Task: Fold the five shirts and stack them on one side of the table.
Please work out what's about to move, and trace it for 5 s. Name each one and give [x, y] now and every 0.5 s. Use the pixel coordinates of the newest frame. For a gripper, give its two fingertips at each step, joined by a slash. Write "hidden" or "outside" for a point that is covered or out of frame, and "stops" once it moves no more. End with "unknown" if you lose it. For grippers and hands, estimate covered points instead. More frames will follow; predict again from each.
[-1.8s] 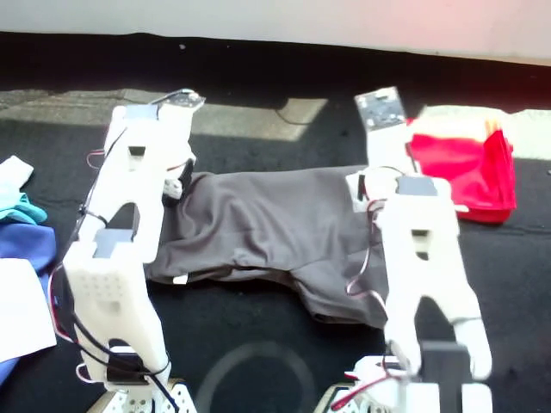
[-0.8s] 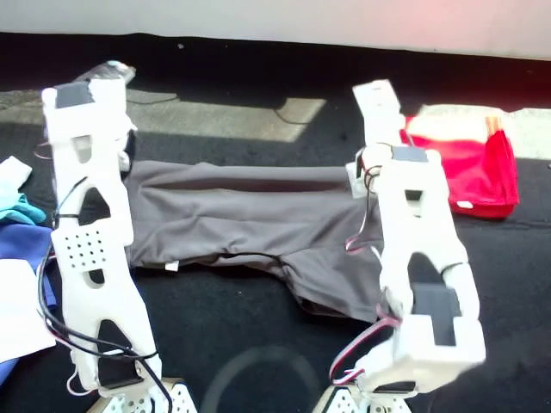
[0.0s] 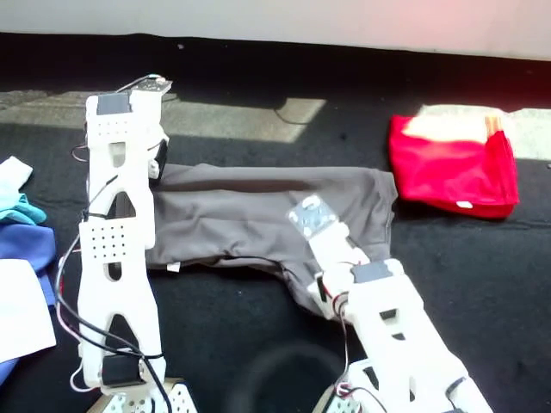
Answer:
grey shirt: [269, 229] [269, 229] [269, 229] [269, 229] [267, 227] [262, 222] [256, 216] stops
left gripper: [155, 189]/[147, 189] [153, 213]/[146, 213] [151, 237]/[144, 237] [149, 262]/[142, 261] [149, 264]/[142, 263] stops
right gripper: [337, 301]/[355, 291] [337, 309]/[356, 297] [337, 317]/[358, 303] [337, 324]/[360, 309] [340, 316]/[346, 312] [341, 287]/[347, 283] [346, 234]/[352, 231] [350, 194]/[356, 192] [361, 187]/[369, 185] [360, 190]/[371, 188] [359, 191]/[372, 189]

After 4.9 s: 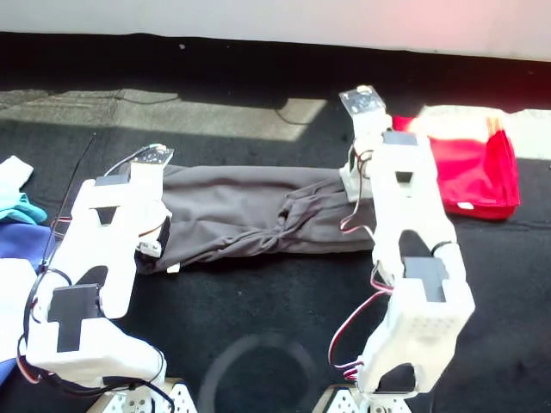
left gripper: [148, 266]/[141, 264] [148, 266]/[141, 264] [148, 266]/[141, 264] [148, 266]/[141, 264] [148, 266]/[141, 264] [148, 266]/[141, 264] [148, 266]/[141, 264] [148, 266]/[141, 264] [148, 265]/[141, 263] [146, 242]/[132, 241] [151, 222]/[125, 223]
right gripper: [360, 193]/[372, 190] [356, 185]/[373, 182] [356, 181]/[375, 179] [354, 185]/[370, 183] [354, 192]/[361, 191] [360, 182]/[367, 181] [365, 172]/[372, 171] [367, 190]/[375, 189] [374, 206]/[386, 205] [384, 216]/[400, 216] [387, 240]/[405, 241]

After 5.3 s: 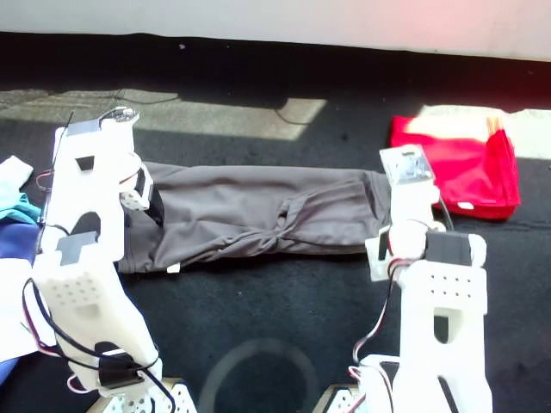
grey shirt: [253, 213] [253, 213] [252, 213] [247, 212] [251, 211] [255, 209] [278, 208] [292, 210] stops
left gripper: [162, 227]/[128, 228] [143, 213]/[108, 219] [140, 220]/[112, 224] [138, 214]/[131, 214] [187, 206]/[181, 206] [236, 199]/[230, 197] [305, 211]/[299, 207] [345, 215]/[326, 207] [316, 212]/[299, 203] [325, 227]/[313, 219] [316, 228]/[306, 221]
right gripper: [384, 262]/[402, 264] [386, 271]/[404, 273] [386, 271]/[404, 273] [389, 271]/[407, 273] [412, 272]/[430, 276] [435, 273]/[452, 278] [448, 282]/[464, 289] [452, 286]/[468, 293] [452, 286]/[468, 293] [449, 284]/[465, 291] [447, 283]/[463, 290]

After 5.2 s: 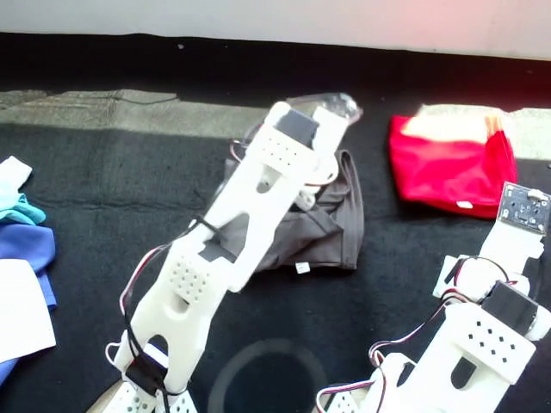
left gripper: [300, 221]/[290, 214] [350, 265]/[342, 257] [293, 196]/[284, 190] [244, 191]/[237, 188] [230, 180]/[223, 178] [232, 178]/[225, 176] [234, 177]/[227, 175] [227, 173]/[220, 171] [226, 189]/[219, 187] [233, 222]/[226, 219] [232, 249]/[225, 246]
right gripper: [447, 283]/[463, 290] [447, 283]/[463, 290] [437, 275]/[454, 281] [352, 254]/[367, 251] [340, 260]/[350, 257] [340, 254]/[349, 252] [339, 249]/[348, 247] [347, 241]/[356, 239] [351, 211]/[360, 210] [346, 174]/[355, 173] [342, 167]/[351, 167]

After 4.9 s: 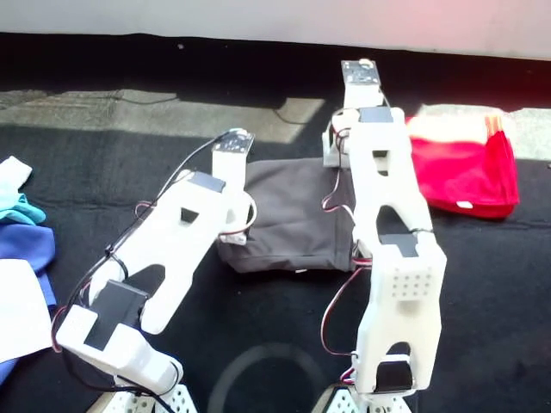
grey shirt: [288, 214] [288, 215] [287, 215] [287, 215] [312, 196] [338, 177] [375, 155] [423, 138] [446, 158] [452, 163] [457, 165]
left gripper: [232, 250]/[226, 247] [230, 246]/[223, 244] [195, 221]/[188, 219] [170, 223]/[164, 222] [165, 224]/[158, 223] [160, 224]/[153, 224] [157, 226]/[150, 226] stops
right gripper: [340, 171]/[349, 171] [352, 151]/[362, 151] [333, 178]/[353, 178] [316, 204]/[346, 199] [342, 184]/[364, 182] [369, 165]/[381, 164] [404, 147]/[411, 149] [449, 140]/[456, 142] [481, 162]/[488, 164] [484, 165]/[496, 169] [482, 158]/[502, 164]

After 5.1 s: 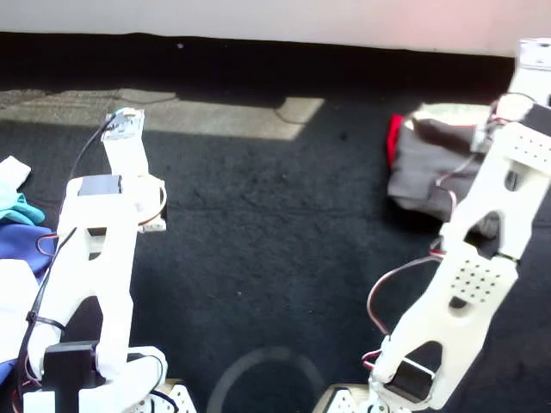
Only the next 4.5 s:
turquoise shirt: [14, 205] [14, 205] [14, 205] [14, 205] [14, 205] [14, 205] [15, 207] [29, 198] [116, 209] [228, 250]
left gripper: [158, 230]/[152, 230] [158, 232]/[151, 232] [157, 234]/[150, 234] [97, 233]/[86, 242] [17, 231]/[2, 251] outside outside outside [139, 184]/[133, 184] [249, 228]/[228, 228]
right gripper: [481, 157]/[504, 163] [485, 157]/[507, 164] [488, 157]/[510, 164] [493, 156]/[514, 164] [483, 161]/[506, 168] [417, 191]/[442, 195] [406, 219]/[430, 223] [398, 240]/[421, 243] [405, 245]/[428, 248] [408, 241]/[431, 245]

